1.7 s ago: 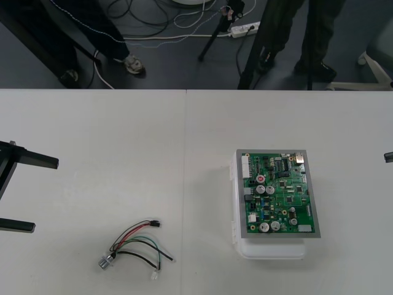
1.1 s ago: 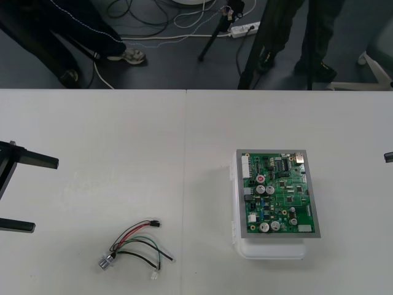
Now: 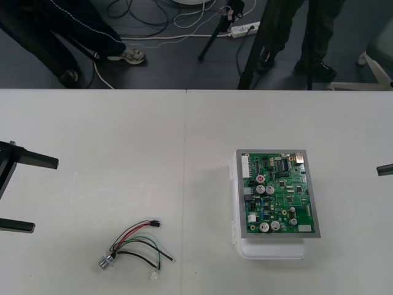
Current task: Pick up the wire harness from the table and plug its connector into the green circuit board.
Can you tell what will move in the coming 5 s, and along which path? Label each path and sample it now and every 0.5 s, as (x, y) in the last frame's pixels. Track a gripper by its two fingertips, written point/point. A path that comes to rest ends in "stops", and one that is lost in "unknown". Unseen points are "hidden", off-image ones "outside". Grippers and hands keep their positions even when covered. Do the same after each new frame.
robot's left gripper: (29, 226)/(53, 170) (29, 226)/(53, 170) (31, 238)/(53, 183) (36, 245)/(57, 193) (54, 272)/(67, 221) (67, 274)/(66, 225) (79, 270)/(72, 224) (90, 278)/(83, 233) (101, 277)/(92, 234) (108, 280)/(98, 241) (119, 283)/(102, 250)
robot's right gripper: outside/(376, 173) (392, 228)/(375, 174) outside/(378, 168) outside/(389, 161) outside/(389, 147) (376, 200)/(364, 151) (367, 200)/(354, 147) (359, 207)/(349, 152) (357, 211)/(345, 154) (355, 213)/(345, 154) (353, 216)/(342, 156)

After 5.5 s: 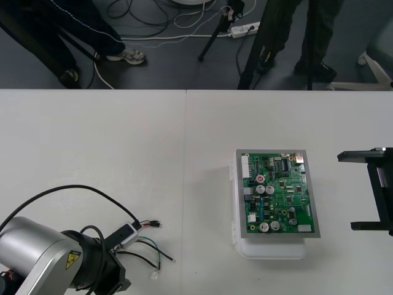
multicolored wire harness: (136, 248) (136, 247) (136, 247) (136, 247) (136, 247) (136, 246) (136, 244) (136, 243) (136, 241) (138, 226) (144, 195)
robot's left gripper: (120, 287)/(100, 257) (118, 287)/(97, 259) (118, 284)/(98, 256) (116, 284)/(96, 256) (115, 284)/(95, 257) (115, 281)/(95, 255) (109, 274)/(100, 262) (108, 272)/(101, 263) (108, 271)/(101, 261) (110, 256)/(102, 246) (116, 229)/(108, 220)

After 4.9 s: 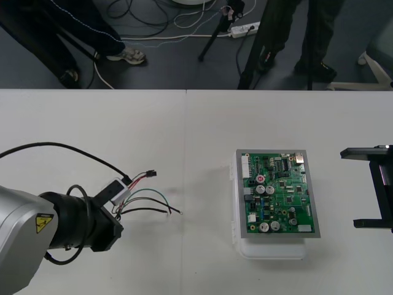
multicolored wire harness: (143, 199) (148, 179) (152, 155) (169, 138) (187, 120) (203, 107) (214, 109) (226, 112) (245, 113) (250, 111) (249, 111)
robot's left gripper: (114, 232)/(106, 223) (119, 216)/(111, 207) (122, 192)/(115, 180) (136, 159)/(129, 146) (156, 141)/(149, 127) (172, 136)/(166, 120) (187, 129)/(184, 110) (191, 122)/(187, 104) (207, 118)/(205, 102) (212, 115)/(209, 99) (212, 114)/(209, 97)
robot's right gripper: (355, 215)/(343, 155) (355, 215)/(343, 155) (355, 215)/(343, 155) (355, 215)/(343, 154) (355, 215)/(344, 154) (356, 214)/(345, 153) (357, 213)/(346, 152) (358, 213)/(346, 152) (357, 214)/(342, 152) (339, 193)/(332, 138) (324, 167)/(323, 119)

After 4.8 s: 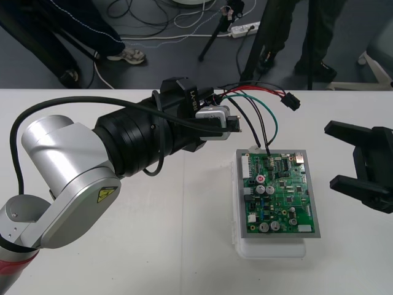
multicolored wire harness: (250, 111) (249, 109) (249, 108) (252, 108) (255, 109) (257, 112) (258, 110) (258, 110) (257, 110) (257, 111) (254, 115)
robot's left gripper: (212, 115)/(209, 98) (211, 112)/(208, 96) (211, 110)/(209, 93) (215, 110)/(212, 93) (218, 115)/(214, 98) (220, 119)/(215, 103) (220, 118)/(215, 101) (220, 117)/(216, 101) (220, 117)/(215, 101) (220, 117)/(215, 101) (217, 124)/(212, 108)
robot's right gripper: (332, 175)/(326, 126) (313, 155)/(321, 111) (299, 135)/(315, 100) (284, 128)/(302, 95) (282, 112)/(300, 83) (280, 110)/(299, 81) (284, 99)/(287, 94) (284, 95)/(284, 95) (283, 97)/(286, 93) (276, 110)/(292, 82) (296, 119)/(307, 86)

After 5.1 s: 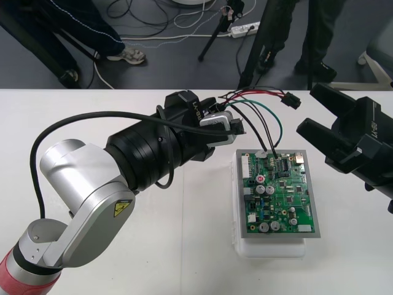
multicolored wire harness: (253, 116) (254, 112) (255, 111) (255, 112) (255, 112) (255, 112) (255, 113) (257, 118) (265, 125) (275, 133) (285, 153)
robot's left gripper: (217, 123)/(212, 108) (218, 118)/(213, 102) (218, 118)/(213, 102) (218, 118)/(214, 102) (218, 118)/(214, 102) (218, 118)/(214, 102) (218, 118)/(214, 102) (220, 124)/(212, 96) (222, 132)/(209, 86) (210, 144)/(197, 99) (186, 165)/(170, 116)
robot's right gripper: (302, 119)/(312, 86) (303, 122)/(314, 90) (301, 122)/(313, 88) (289, 115)/(305, 81) (278, 114)/(294, 82) (279, 112)/(292, 84) (285, 99)/(287, 95) (285, 99)/(287, 95) (285, 99)/(287, 95) (294, 106)/(295, 102) (320, 136)/(320, 131)

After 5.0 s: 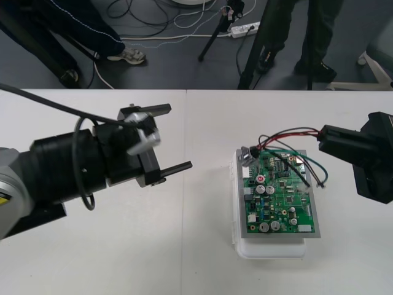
multicolored wire harness: (285, 153) (270, 159) (256, 165) (243, 163) (232, 155) (225, 156) (220, 160) (218, 162) (218, 162) (218, 163) (214, 165)
robot's left gripper: (186, 165)/(170, 116) (152, 174)/(146, 123) (141, 193)/(144, 139) (149, 180)/(154, 131) (170, 183)/(176, 131) (194, 177)/(196, 127) (209, 175)/(211, 129) (216, 177)/(219, 131) (228, 177)/(229, 132) (229, 163)/(229, 142) (228, 151)/(228, 149)
robot's right gripper: (320, 136)/(320, 131) (317, 165)/(315, 158) (286, 158)/(285, 152) (265, 147)/(264, 141) (249, 139)/(250, 134) (241, 141)/(241, 136) (233, 145)/(234, 140) stops

